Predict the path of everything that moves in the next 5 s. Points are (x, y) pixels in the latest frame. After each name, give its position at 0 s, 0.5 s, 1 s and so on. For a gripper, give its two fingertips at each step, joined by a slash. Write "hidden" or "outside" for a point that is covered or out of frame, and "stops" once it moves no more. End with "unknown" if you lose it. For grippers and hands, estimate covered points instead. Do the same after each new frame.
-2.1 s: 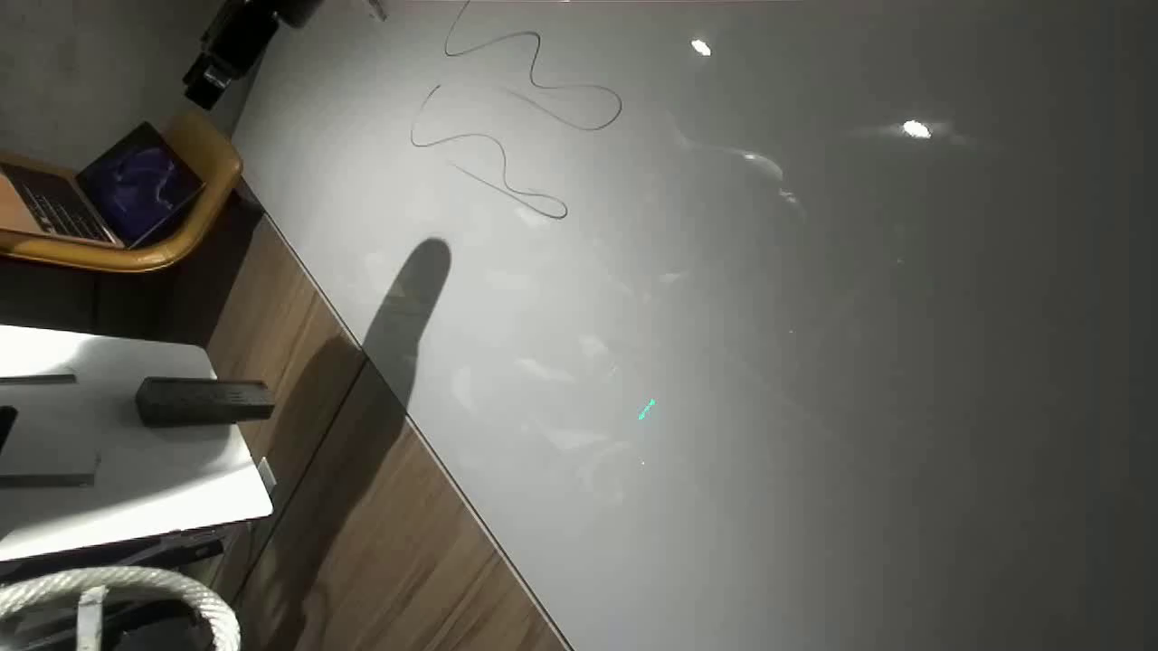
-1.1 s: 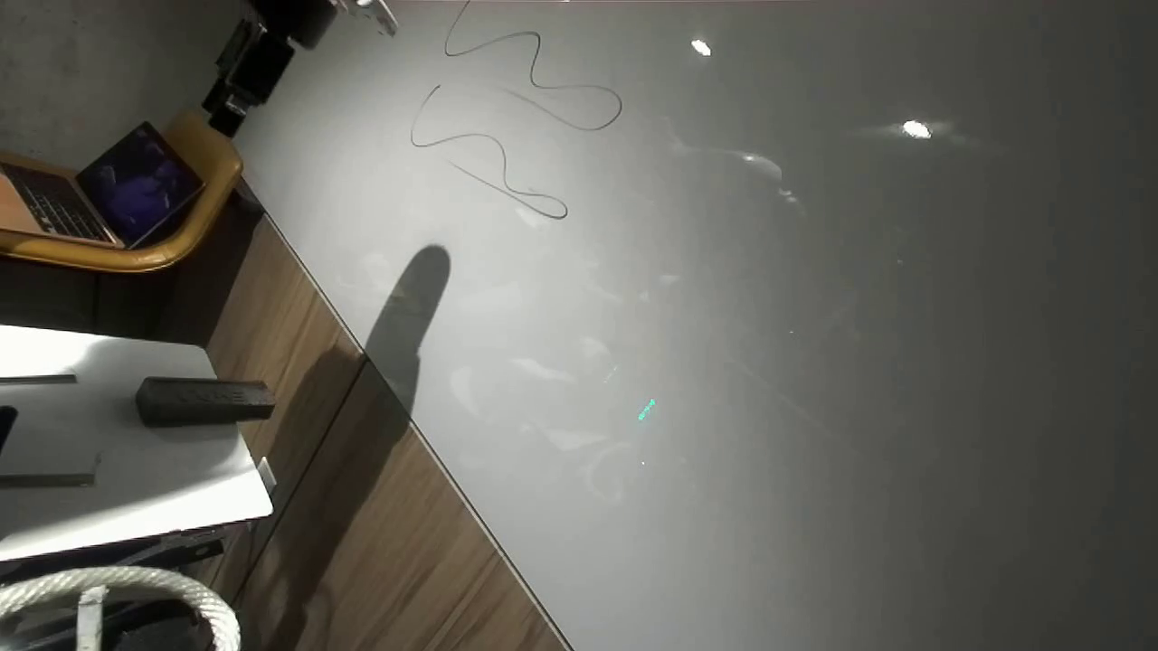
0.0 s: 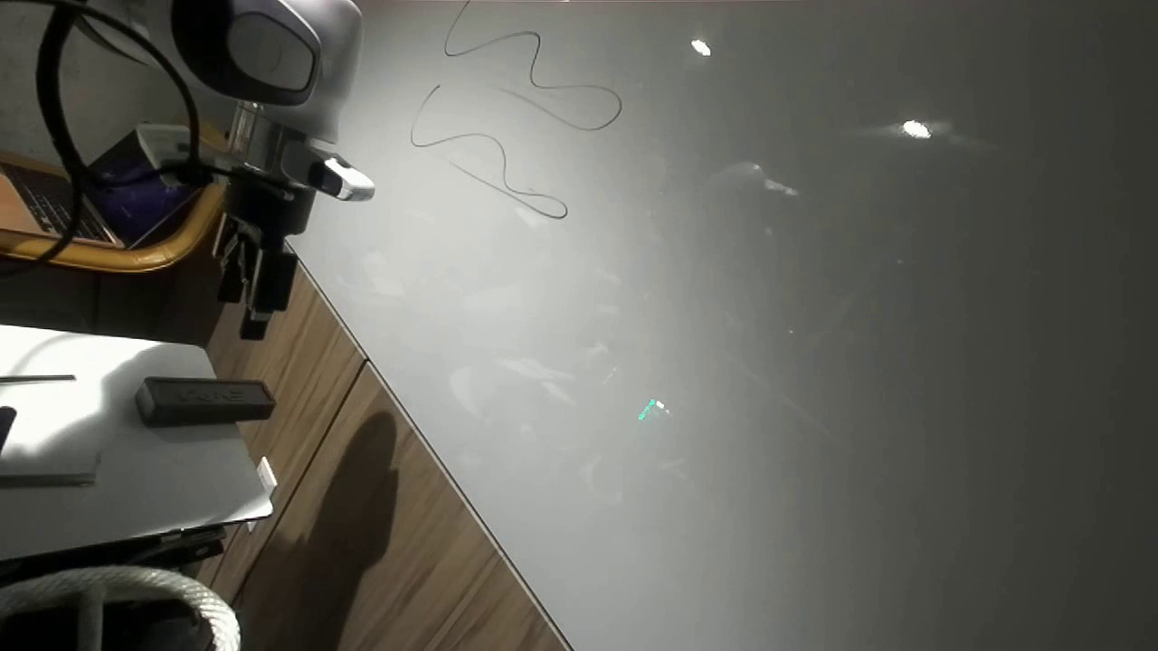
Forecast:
black whiteboard eraser: (203, 401) (203, 401) (203, 401) (203, 401) (206, 398) (208, 394) (246, 337) (335, 200) (407, 78) (441, 14) (452, 20)
gripper: (252, 337)/(230, 304) (221, 382)/(197, 344) (210, 409)/(185, 370) (222, 409)/(197, 371) (225, 414)/(200, 377) (214, 418)/(200, 395) (243, 360)/(226, 341) (350, 204)/(330, 194) (422, 73)/(401, 69) (460, 4)/(440, 5) (462, 18)/(445, 18)

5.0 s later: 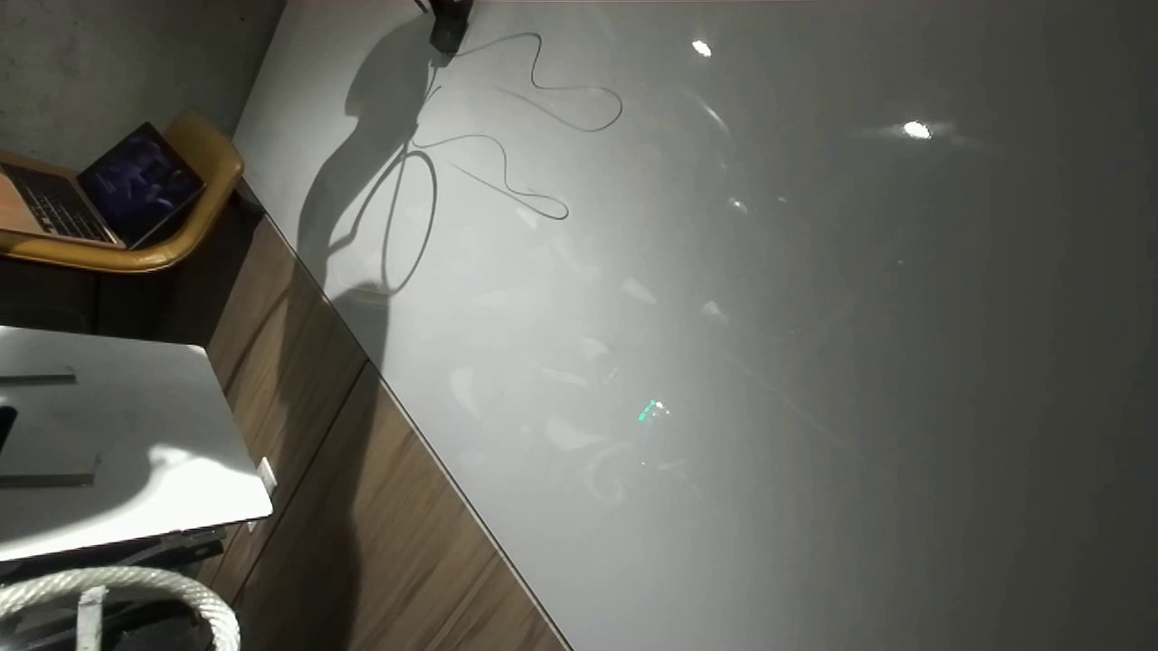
black whiteboard eraser: (452, 20) (466, 33) (513, 71) (573, 108) (602, 128) (606, 118) (610, 109) (603, 104) (541, 90) (494, 69) (509, 57)
gripper: (462, 18)/(445, 18) (470, 36)/(453, 35) (515, 73)/(500, 77) (596, 120)/(579, 125) (600, 116)/(584, 117) (595, 71)/(575, 73) (616, 114)/(591, 116) (618, 110)/(592, 115) (550, 95)/(527, 97) (491, 74)/(470, 75) (516, 38)/(495, 44)

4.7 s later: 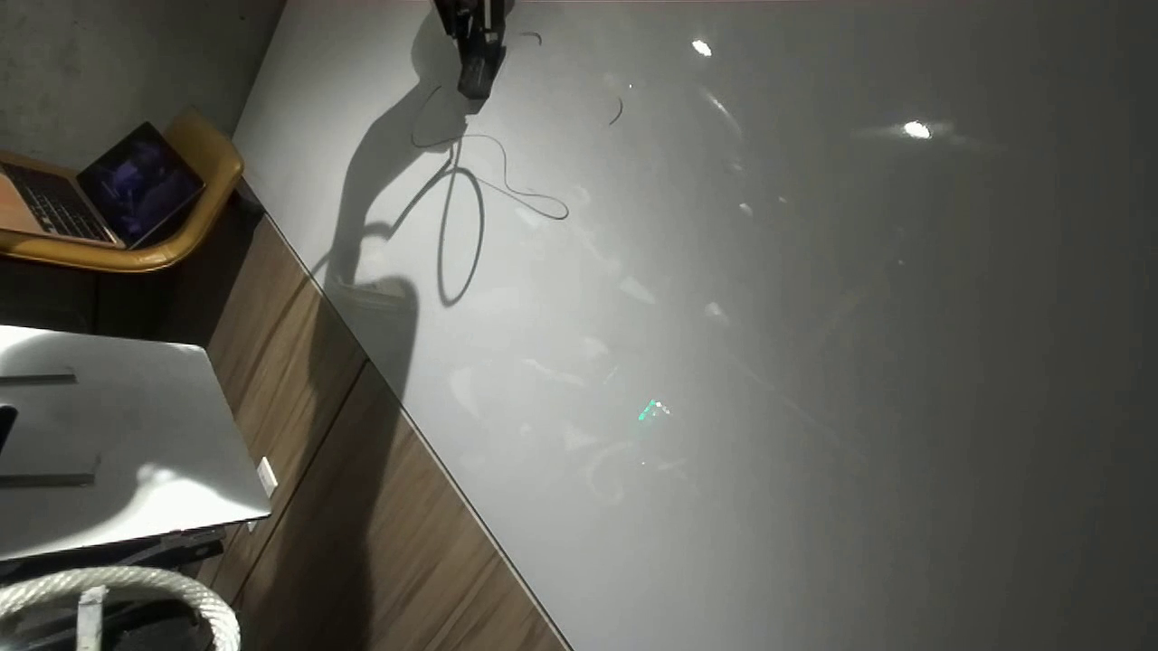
black whiteboard eraser: (481, 60) (532, 54) (587, 64) (613, 124) (630, 156) (638, 106) (646, 55) (631, 85) (600, 169) (541, 163) (474, 138)
gripper: (492, 61)/(471, 64) (544, 29)/(522, 35) (596, 65)/(574, 71) (663, 132)/(637, 138) (619, 182)/(598, 183) (610, 130)/(587, 137) (666, 20)/(637, 36) (637, 92)/(610, 102) (604, 198)/(581, 200) (548, 160)/(529, 161) (479, 144)/(462, 143)

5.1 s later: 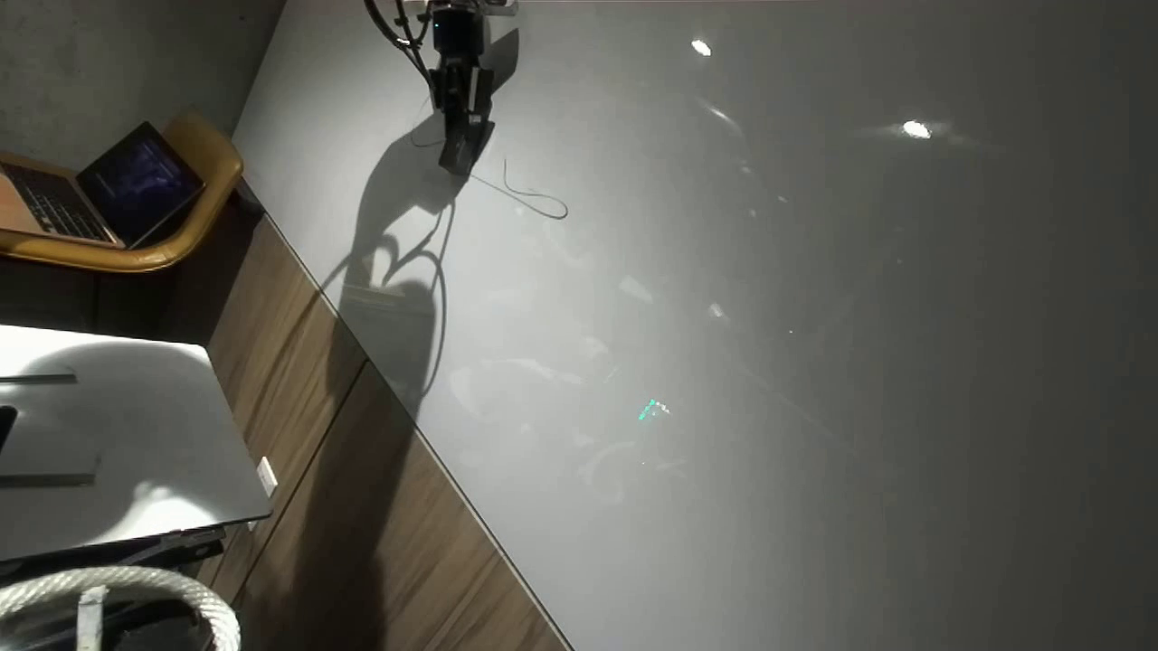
black whiteboard eraser: (465, 136) (423, 98) (437, 83) (455, 70) (468, 61) (449, 82) (417, 115) (421, 124) (460, 148) (518, 177) (585, 192)
gripper: (472, 141)/(454, 139) (429, 103)/(412, 99) (432, 76)/(415, 71) (442, 77)/(425, 69) (483, 64)/(464, 60) (462, 85)/(443, 81) (417, 126)/(400, 120) (421, 132)/(404, 126) (458, 149)/(440, 147) (524, 184)/(505, 183) (604, 198)/(583, 196)

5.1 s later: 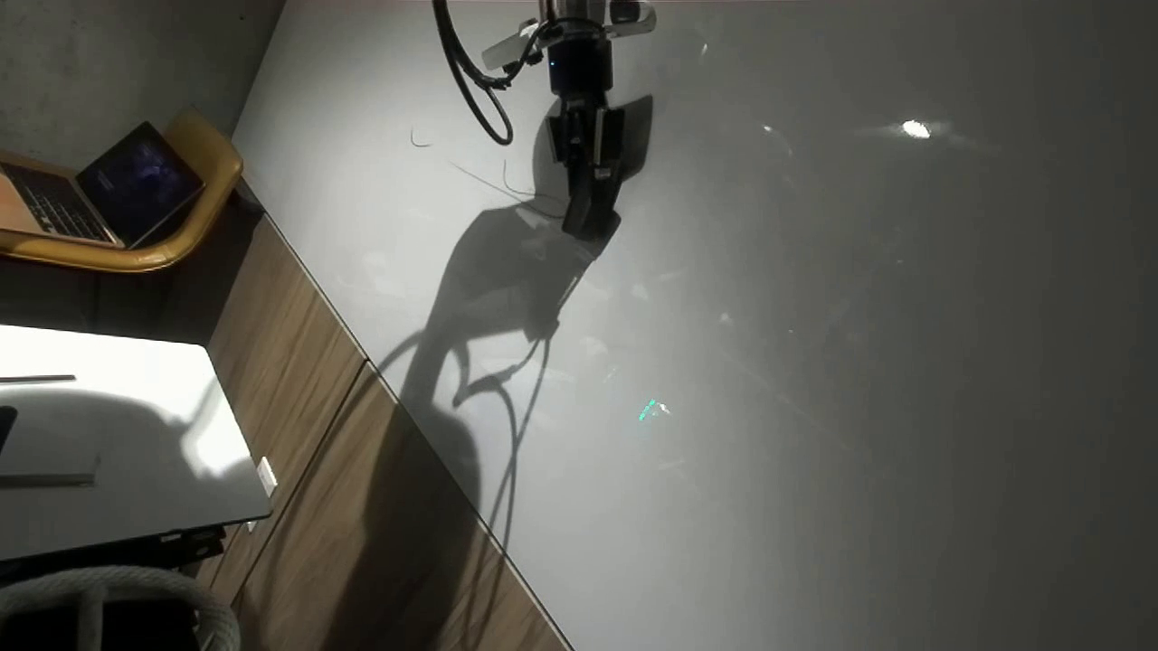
black whiteboard eraser: (593, 193) (540, 188) (528, 149) (513, 158) (505, 172) (557, 197) (571, 177) (562, 166) (553, 154) (548, 148) (558, 162)
gripper: (599, 199)/(579, 197) (543, 201)/(527, 196) (532, 145)/(514, 143) (509, 136)/(490, 137) (512, 178)/(493, 177) (573, 201)/(552, 201) (578, 174)/(556, 175) (559, 120)/(537, 122) (555, 130)/(534, 131) (561, 162)/(538, 161) (571, 196)/(547, 194)

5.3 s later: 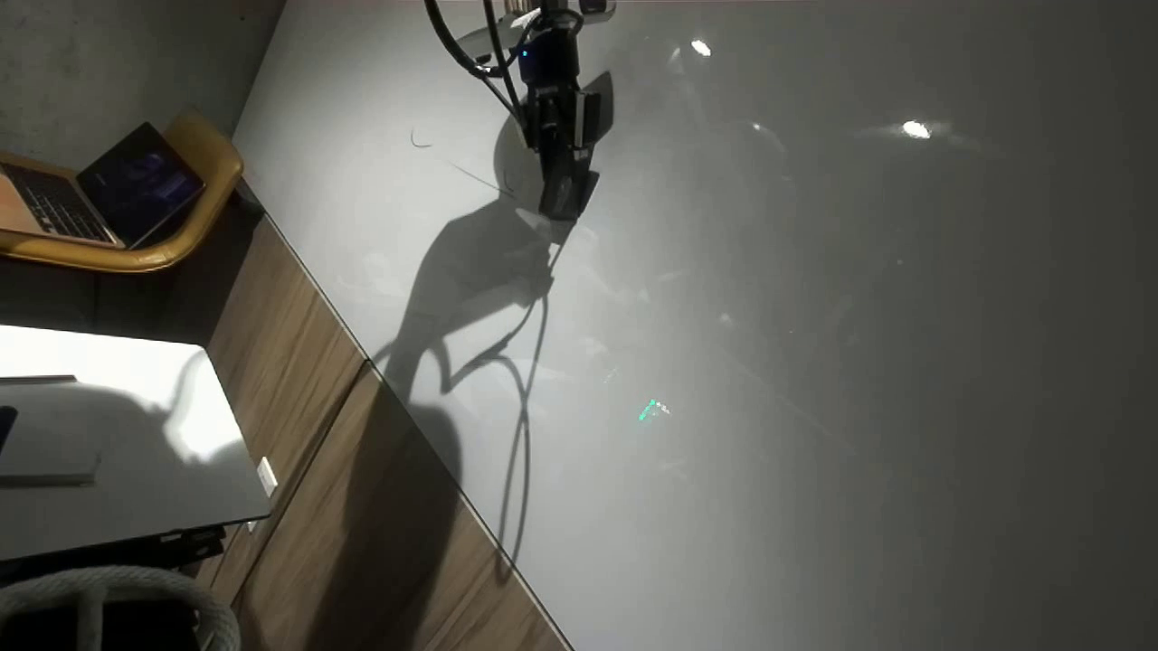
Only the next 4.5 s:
black whiteboard eraser: (565, 172) (573, 150) (525, 154) (487, 142) (480, 137) (473, 133) (453, 127) (433, 121) (411, 113) (403, 111)
gripper: (578, 179)/(553, 180) (587, 154)/(560, 157) (538, 159)/(514, 161) (497, 145)/(475, 149) (502, 123)/(478, 129) (485, 140)/(462, 145) (480, 146)/(457, 151) (453, 127)/(431, 132) (422, 117)/(400, 119) (415, 113)/(394, 115)

